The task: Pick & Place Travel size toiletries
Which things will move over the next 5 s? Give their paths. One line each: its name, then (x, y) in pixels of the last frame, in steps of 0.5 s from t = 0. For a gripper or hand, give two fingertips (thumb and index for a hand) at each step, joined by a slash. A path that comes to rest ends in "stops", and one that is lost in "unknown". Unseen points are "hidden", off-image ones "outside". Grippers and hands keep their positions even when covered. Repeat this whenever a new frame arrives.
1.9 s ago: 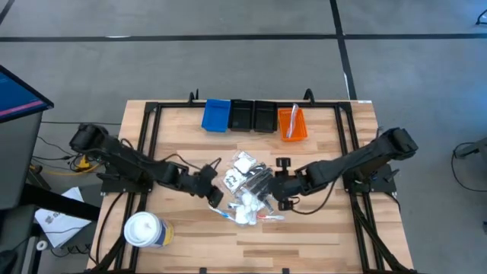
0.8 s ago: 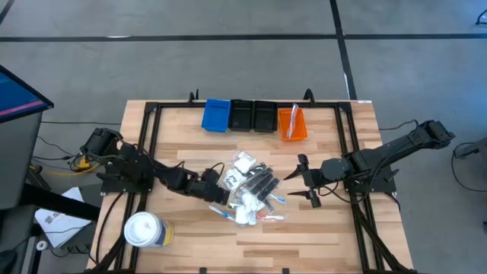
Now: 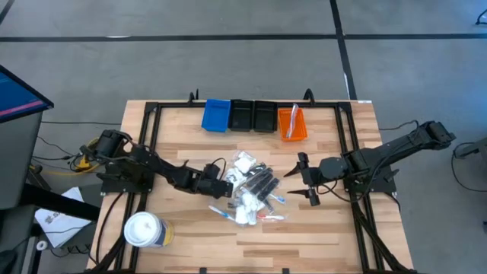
white vanity kit packet: (234, 178) (236, 177) (235, 182) (233, 188) (244, 196) (249, 201) (252, 201) (255, 202) (256, 200) (261, 192) (276, 174)
robot's left gripper: (223, 184)/(228, 186) (227, 183)/(228, 183) (231, 186)/(231, 186) (235, 203)/(235, 203) (243, 214)/(243, 214) (243, 217)/(243, 217) (248, 210)/(248, 210) (249, 207)/(249, 207) (254, 201)/(254, 204) (236, 191)/(236, 202) (246, 179)/(248, 189)
robot's right gripper: (287, 192)/(284, 177) (287, 193)/(284, 178) (278, 201)/(274, 186) (271, 209)/(265, 195) (265, 212)/(259, 199) (263, 215)/(256, 201) (263, 215)/(256, 201) (264, 214)/(259, 203) (261, 210)/(260, 208) (260, 197)/(259, 196) (274, 178)/(274, 178)

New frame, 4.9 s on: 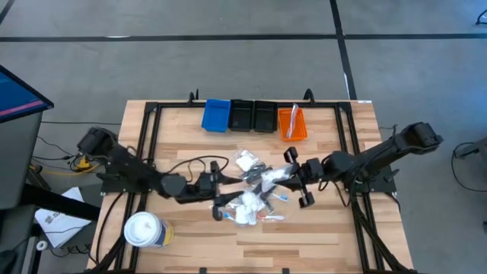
white vanity kit packet: (275, 177) (277, 149) (272, 151) (271, 150) (266, 152) (261, 154) (257, 156) stops
robot's left gripper: (244, 181)/(245, 191) (240, 153)/(241, 163) (243, 152)/(245, 163) (248, 150)/(250, 166) (257, 152)/(258, 168) (257, 152)/(258, 165) (257, 156)/(258, 166) (257, 160)/(257, 164) (257, 165)/(257, 167) stops
robot's right gripper: (273, 180)/(273, 179) (272, 152)/(272, 151) (268, 156)/(268, 155) (267, 152)/(267, 151) (266, 153)/(266, 152) (256, 157)/(256, 156) (256, 157)/(257, 156) (257, 158)/(257, 157) (256, 163)/(257, 154) (256, 161)/(256, 158) (260, 158)/(260, 157)

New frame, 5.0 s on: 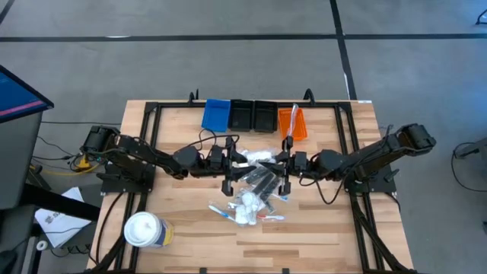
white vanity kit packet: (259, 158) (259, 158) (254, 167) (254, 171) (255, 174) (256, 175) (257, 174) (259, 143) (262, 115) (264, 99) (262, 105)
robot's left gripper: (257, 163)/(257, 170) (257, 165)/(257, 167) (250, 172)/(249, 173) (250, 176)/(250, 177) (251, 180)/(250, 181) (251, 178)/(251, 179) (251, 177)/(251, 178) (251, 172)/(251, 178) (251, 173)/(250, 179) (252, 168)/(251, 173) (252, 169)/(251, 175)
robot's right gripper: (260, 158)/(260, 157) (260, 162)/(261, 155) (277, 159)/(278, 143) (287, 161)/(284, 148) (268, 173)/(265, 160) (262, 179)/(259, 167) (259, 174)/(259, 171) (265, 141)/(264, 141) (268, 110)/(268, 110) (271, 96)/(271, 96) (266, 101)/(266, 101)

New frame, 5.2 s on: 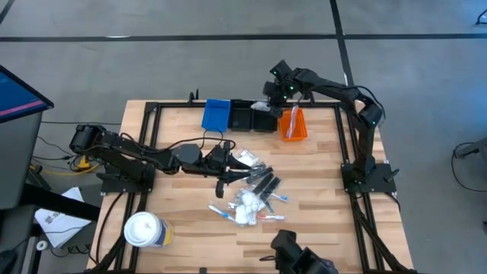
gloved human hand: (295, 266)/(298, 253) (299, 268)/(302, 256) (299, 271)/(302, 260) (298, 269)/(301, 257) (295, 265)/(298, 252) (293, 260)/(295, 245) (291, 257)/(293, 241) (289, 257)/(291, 241) stops

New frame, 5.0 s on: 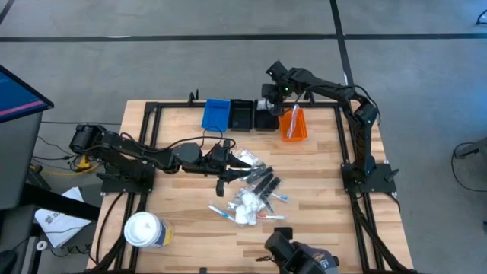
robot's right gripper: (270, 102)/(270, 102) (271, 105)/(271, 105) (270, 103)/(270, 100) (265, 100)/(266, 94) (268, 102)/(269, 95) (268, 109)/(268, 103) (266, 140)/(263, 138) (294, 179)/(291, 177) (300, 188)/(298, 185) (288, 176)/(288, 175) (278, 178)/(278, 177)

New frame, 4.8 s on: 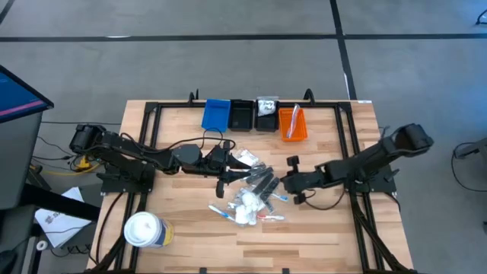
black comb in clear wrapper: (259, 177) (259, 176) (258, 176) (257, 174) (255, 172) (254, 170) (258, 151) (249, 128) (237, 117) (244, 117) (247, 116)
robot's left gripper: (252, 169)/(251, 174) (252, 169)/(251, 174) (252, 169)/(251, 174) (252, 169)/(251, 174) (252, 169)/(251, 174) (252, 169)/(251, 174) (252, 169)/(251, 174) (252, 169)/(251, 174) (249, 173)/(248, 178) (233, 171)/(232, 176) (233, 168)/(233, 173)
robot's right gripper: (280, 180)/(280, 179) (273, 178)/(273, 175) (272, 174)/(271, 167) (269, 170)/(269, 165) (269, 168)/(269, 167) (268, 166)/(268, 166) (266, 155)/(266, 155) (257, 137)/(257, 137) (247, 124)/(247, 124) (257, 109)/(257, 109) (257, 105)/(257, 105)

